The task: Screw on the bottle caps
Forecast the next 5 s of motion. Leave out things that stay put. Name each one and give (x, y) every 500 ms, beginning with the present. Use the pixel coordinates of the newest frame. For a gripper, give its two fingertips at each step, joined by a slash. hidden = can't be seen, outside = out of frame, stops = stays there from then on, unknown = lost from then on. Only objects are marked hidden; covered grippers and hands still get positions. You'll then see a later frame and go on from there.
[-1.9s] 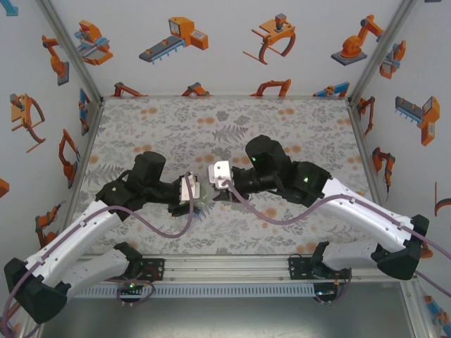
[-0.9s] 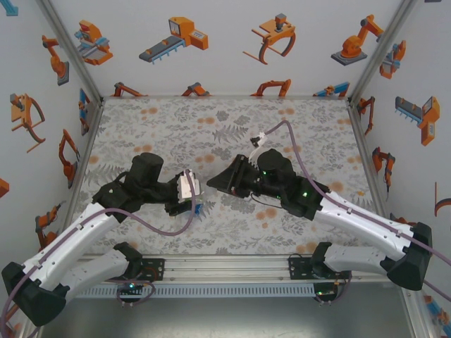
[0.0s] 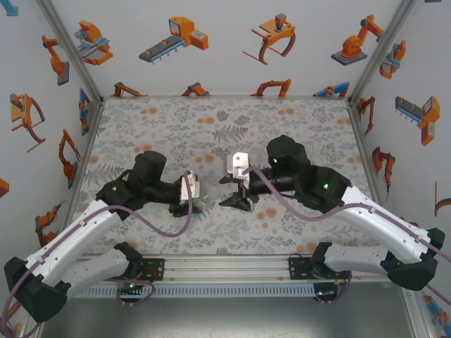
green plastic bottle: (199, 198) (201, 198) (202, 198) (200, 198) (197, 194) (196, 191) (198, 189) (211, 186) (248, 156) (267, 143) (268, 142)
robot's left gripper: (207, 192)/(207, 208) (208, 193)/(207, 209) (207, 194)/(206, 210) (206, 195)/(205, 211) (203, 191)/(204, 207) (204, 185)/(205, 201) (203, 185)/(205, 200) (201, 178)/(205, 198) (188, 160)/(199, 177) (186, 154)/(198, 169) (189, 156)/(200, 170)
robot's right gripper: (214, 198)/(214, 179) (213, 201)/(210, 185) (209, 200)/(207, 189) (208, 188)/(211, 180) (215, 174)/(220, 176) (211, 172)/(220, 176) (212, 170)/(219, 174) (227, 164)/(235, 167) (254, 133)/(263, 134) (266, 120)/(275, 120) (268, 119)/(276, 118)

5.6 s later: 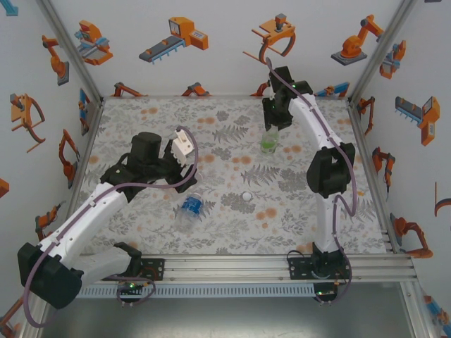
clear bottle with blue label: (190, 211) (190, 211) (190, 211) (190, 211) (188, 212) (184, 211) (188, 200) (192, 190) (192, 173) (187, 158) (186, 159)
robot's left gripper: (191, 157)/(201, 171) (190, 153)/(202, 165) (187, 179)/(201, 186) (179, 199)/(193, 202) (175, 209)/(191, 212) (177, 211)/(193, 212) (181, 210)/(194, 212) (190, 199)/(202, 205) (184, 165)/(195, 174) (185, 152)/(195, 162) (185, 154)/(194, 166)
robot's right gripper: (267, 119)/(277, 118) (274, 115)/(285, 114) (274, 139)/(285, 139) (269, 144)/(280, 145) (265, 146)/(276, 147) (264, 148)/(274, 150) (263, 149)/(273, 150) (259, 150)/(269, 151) (248, 158)/(258, 158) (237, 176)/(248, 175) (237, 182)/(248, 181)

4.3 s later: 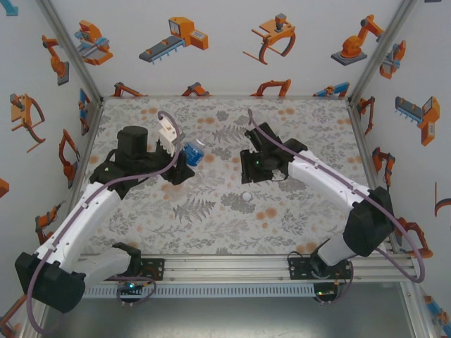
robot's right gripper: (241, 170)/(251, 169) (237, 181)/(247, 179) (239, 185)/(249, 184) (239, 187)/(249, 186) (239, 187)/(249, 186) (238, 186)/(249, 184) (238, 184)/(248, 183) (238, 184)/(248, 183) (238, 185)/(248, 184) (238, 186)/(248, 185) (239, 188)/(247, 188)

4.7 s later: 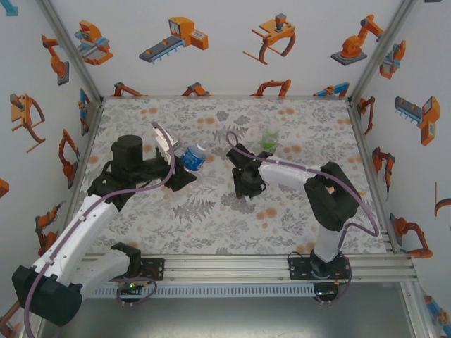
clear bottle with blue label: (190, 161) (190, 161) (190, 161) (191, 161) (192, 161) (192, 161) (192, 161) (192, 161) (192, 161) (192, 162) (197, 166)
robot's left gripper: (188, 156)/(197, 167) (189, 156)/(197, 167) (189, 156)/(197, 167) (190, 157)/(198, 167) (190, 157)/(198, 168) (190, 157)/(198, 168) (190, 157)/(198, 168) (190, 157)/(198, 168) (190, 157)/(198, 168) (190, 157)/(198, 168) (197, 160)/(203, 172)
robot's right gripper: (238, 187)/(248, 186) (239, 188)/(247, 188) (240, 189)/(245, 189) (241, 188)/(245, 191) (253, 192)/(260, 195) (248, 185)/(257, 186) (243, 190)/(254, 190) (241, 192)/(251, 191) (241, 194)/(250, 193) (242, 195)/(250, 194) (240, 179)/(248, 178)

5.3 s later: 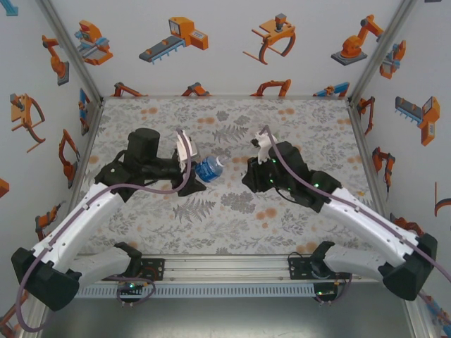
clear bottle with blue label: (204, 171) (211, 184) (210, 187) (209, 189) (208, 191) (206, 193) (202, 194) (201, 192) (205, 190) stops
white and blue bottle cap: hidden (251, 182) (237, 188) (235, 190) (232, 192) (229, 193) (222, 195) (221, 192) (226, 191) (231, 190) (231, 191)
robot's left gripper: (205, 164)/(209, 179) (214, 176)/(213, 194) (215, 178)/(213, 196) (214, 181)/(212, 199) (213, 183)/(211, 201) (211, 185)/(210, 203) (207, 187)/(206, 204) (205, 185)/(205, 202) (212, 182)/(211, 199) stops
robot's right gripper: (241, 169)/(249, 165) (248, 180)/(252, 170) (234, 186)/(237, 176) (228, 187)/(231, 177) (226, 192)/(228, 181) (225, 195)/(226, 184) (227, 182)/(232, 182) (229, 178)/(233, 184) (235, 160)/(246, 165) (231, 180)/(237, 164) (229, 198)/(230, 180)

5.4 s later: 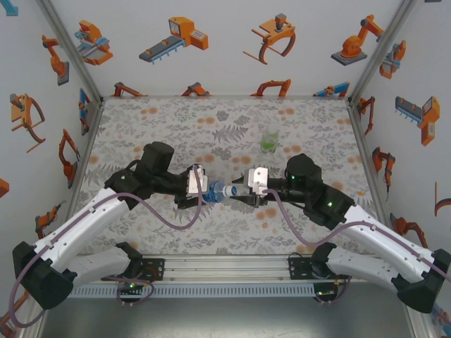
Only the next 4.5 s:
robot's right gripper: (228, 195)/(229, 181) (227, 186)/(230, 177) (234, 173)/(237, 177) (233, 169)/(239, 176) (238, 157)/(248, 154) (226, 176)/(231, 163) (226, 177)/(230, 162) (230, 186)/(233, 169) (230, 200)/(230, 184) (228, 196)/(229, 182)

